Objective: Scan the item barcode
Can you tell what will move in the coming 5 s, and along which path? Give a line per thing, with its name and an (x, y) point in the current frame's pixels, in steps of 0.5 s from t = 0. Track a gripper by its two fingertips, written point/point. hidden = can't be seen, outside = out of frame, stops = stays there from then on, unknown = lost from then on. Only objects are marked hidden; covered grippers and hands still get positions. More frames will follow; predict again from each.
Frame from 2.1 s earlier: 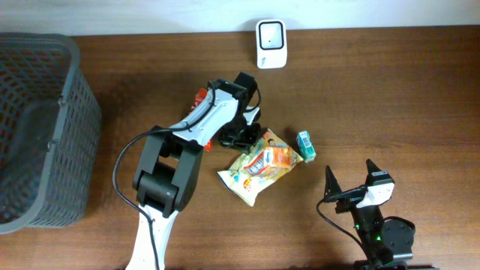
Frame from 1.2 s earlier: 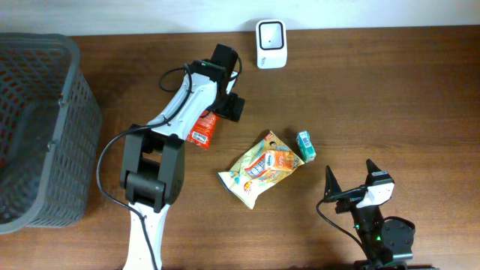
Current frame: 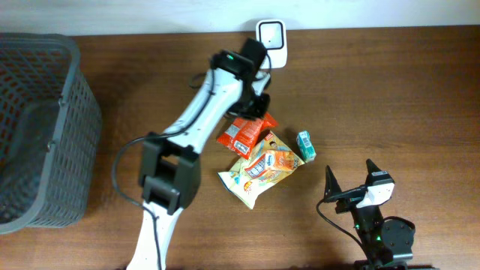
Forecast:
red snack bag: (247, 127) (247, 127) (247, 127) (247, 127) (247, 127) (247, 127) (247, 127) (247, 127) (234, 107) (261, 116) (282, 114)
robot's left gripper: (256, 120)/(256, 120) (243, 98)/(243, 98) (211, 127)/(240, 130) (161, 93)/(195, 87) stops
robot's right gripper: (329, 168)/(366, 161) (329, 168)/(366, 161) (329, 168)/(366, 161) (334, 161)/(373, 153) (338, 173)/(385, 145) (256, 106)/(283, 99) (227, 147)/(252, 130) (237, 146)/(251, 134) (237, 110)/(238, 109) (280, 111)/(292, 116) (289, 106)/(308, 98)

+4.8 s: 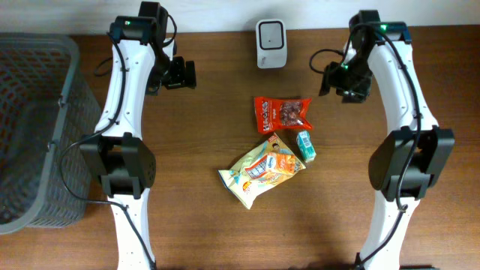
red snack bag: (282, 114) (282, 114) (284, 110) (286, 106) (284, 95) (280, 65) (276, 36) (455, 114) (456, 124) (456, 133) (457, 139)
robot's right gripper: (320, 95)/(341, 101) (286, 119)/(301, 103) (291, 105)/(292, 105) (284, 121)/(303, 97) (286, 112)/(293, 104) (282, 32)/(284, 32) (283, 37)/(283, 37) (464, 109)/(464, 109) (468, 85)/outside (309, 125)/(348, 131) (271, 159)/(296, 167)

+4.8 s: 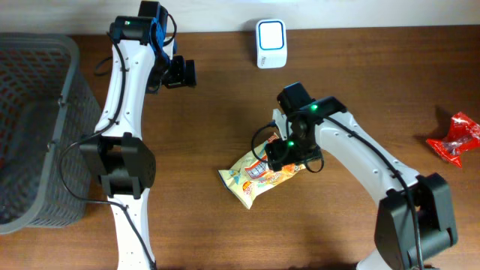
small orange pack: (280, 162) hidden hidden hidden (278, 114) (283, 97) (297, 49) (280, 36) (330, 64) (381, 93) (431, 121)
robot's right gripper: (271, 168)/(297, 162) (287, 154)/(314, 177) (278, 164)/(289, 182) (287, 164)/(288, 164) (278, 95)/(278, 95) (289, 98)/(289, 98) (304, 56)/(305, 56) (286, 39)/(286, 39) (285, 30)/(285, 30) (342, 39)/(342, 39) (437, 111)/(455, 121)

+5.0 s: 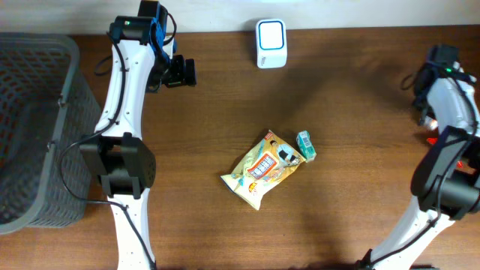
yellow snack bag: (263, 169) (263, 169) (263, 169) (263, 169) (263, 169) (257, 172) (251, 176) (248, 177) (241, 181) (236, 183) (236, 183)
small teal pack: (305, 146) (305, 146) (305, 146) (305, 146) (305, 146) (296, 149) (287, 152) (283, 153) (276, 154) (271, 155) (271, 155)
robot's right gripper: (437, 111)/(455, 121) (466, 71)/outside (441, 73)/(474, 104) (343, 101)/(374, 118) (319, 141)/(338, 145) (278, 149)/(294, 152) (283, 121)/(314, 127) (307, 130)/(333, 136) (279, 160)/(286, 162) (261, 157)/(280, 156) (265, 159)/(282, 156)

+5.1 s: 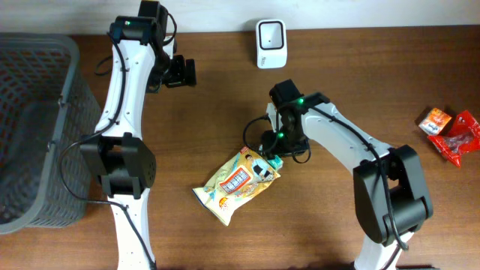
small teal pack: (271, 155) (294, 144) (313, 135) (313, 135) (312, 135) (294, 122) (280, 103) (278, 94) (278, 90) (278, 87) (289, 104)
robot's right gripper: (266, 159)/(282, 156) (307, 138)/(310, 138) (297, 132)/(321, 135) (321, 131)/(334, 133) (314, 134)/(324, 135) (300, 129)/(300, 129) (283, 100)/(283, 100) (283, 99)/(283, 99) (284, 93)/(283, 93) (284, 90)/(284, 90) (289, 113)/(289, 113)

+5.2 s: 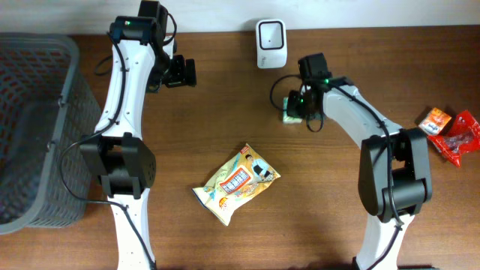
small teal pack: (293, 110) hidden (282, 33) (278, 33) hidden (434, 121) stops
robot's left gripper: (159, 91)/(193, 85) (159, 91)/(193, 85) (159, 91)/(193, 85) (159, 91)/(193, 85) (159, 91)/(193, 85) (159, 91)/(193, 85) (159, 91)/(193, 85) (173, 104)/(206, 95) (173, 99)/(208, 93) (190, 130)/(226, 130) (230, 190)/(234, 191)
robot's right gripper: (301, 110)/(301, 110) (297, 40)/(298, 40) (286, 33)/(286, 33) (270, 35)/(271, 35) (341, 49)/(341, 49) (436, 99)/(461, 122) (426, 94)/(455, 125) (421, 94)/(449, 124) stops

